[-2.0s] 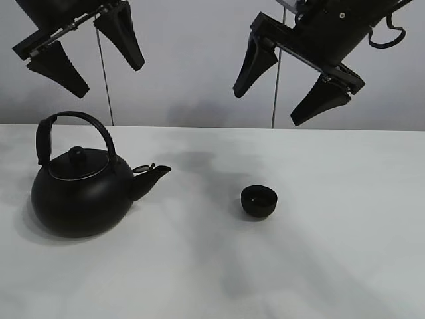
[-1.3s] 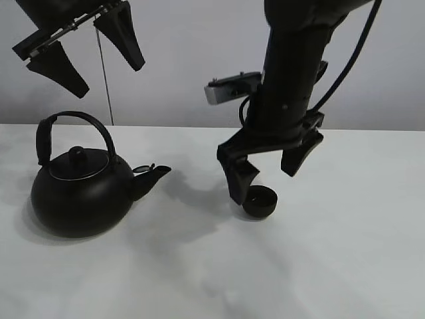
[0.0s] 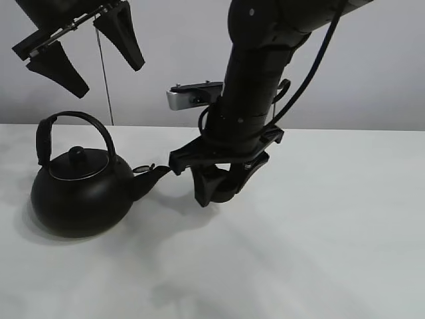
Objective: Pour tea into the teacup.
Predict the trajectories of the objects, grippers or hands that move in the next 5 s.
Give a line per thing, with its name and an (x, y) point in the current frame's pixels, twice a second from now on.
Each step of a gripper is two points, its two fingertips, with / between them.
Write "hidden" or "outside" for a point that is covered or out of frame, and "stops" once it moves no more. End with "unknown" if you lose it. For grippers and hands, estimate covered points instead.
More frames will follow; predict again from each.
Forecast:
small black teacup: (220, 187) (206, 209) (209, 213) stops
right gripper: (203, 205)/(235, 191) (191, 229)/(221, 212) (194, 233)/(224, 215) (195, 233)/(226, 215) (194, 239)/(232, 215) (192, 244)/(238, 215) (278, 173)/(331, 152) outside outside outside outside

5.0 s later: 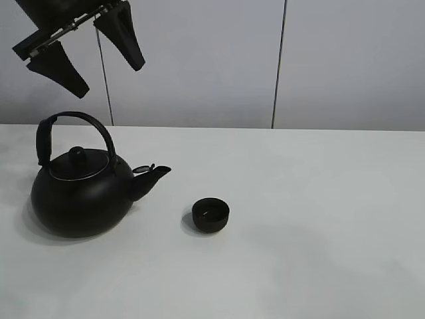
left gripper: (84, 94)/(140, 66) (84, 94)/(140, 66) (85, 87)/(141, 60) outside outside (53, 187)/(32, 181) (58, 145)/(37, 141) (62, 127)/(42, 126) (69, 144)/(45, 139) (68, 149)/(56, 138) (68, 151)/(68, 136)

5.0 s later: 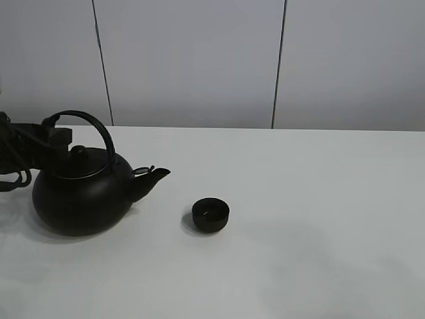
black teapot: (88, 183) (87, 183) (103, 177) (120, 172) (125, 172) (127, 173) (129, 174) (129, 172) (131, 167) (134, 166) (137, 167)
left gripper: (68, 152)/(69, 136) (67, 155)/(67, 135) (84, 152)/(85, 127) (106, 148)/(108, 122) (114, 148)/(117, 121) (119, 150)/(122, 122) (124, 152)/(127, 122) (124, 150)/(129, 120) (127, 146)/(132, 115) (131, 146)/(136, 114) (134, 150)/(141, 116)

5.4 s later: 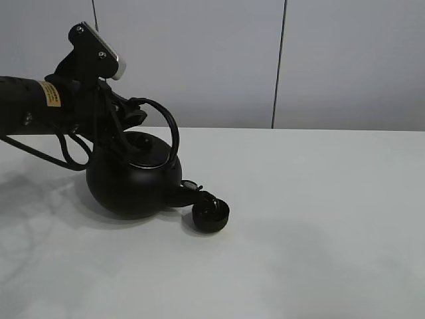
black teapot: (139, 169) (142, 167) (150, 155) (138, 139) (124, 158) (111, 176) (100, 192) stops
left gripper: (137, 153)/(145, 117) (138, 149)/(145, 115) (140, 131)/(141, 105) (125, 113)/(116, 95) (113, 130)/(102, 112) (101, 148)/(88, 129) (91, 161)/(77, 142) (93, 152)/(80, 133) (95, 136)/(43, 126) (85, 138)/(26, 125) (67, 27)/(26, 21)

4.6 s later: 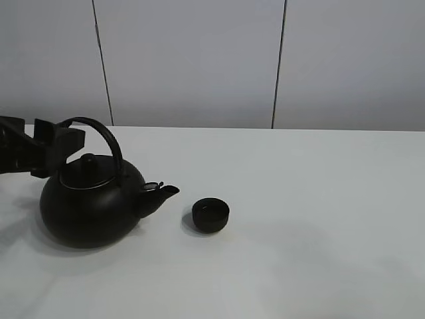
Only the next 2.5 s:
left gripper: (84, 138)/(25, 125) (65, 17)/(27, 12) outside outside outside outside

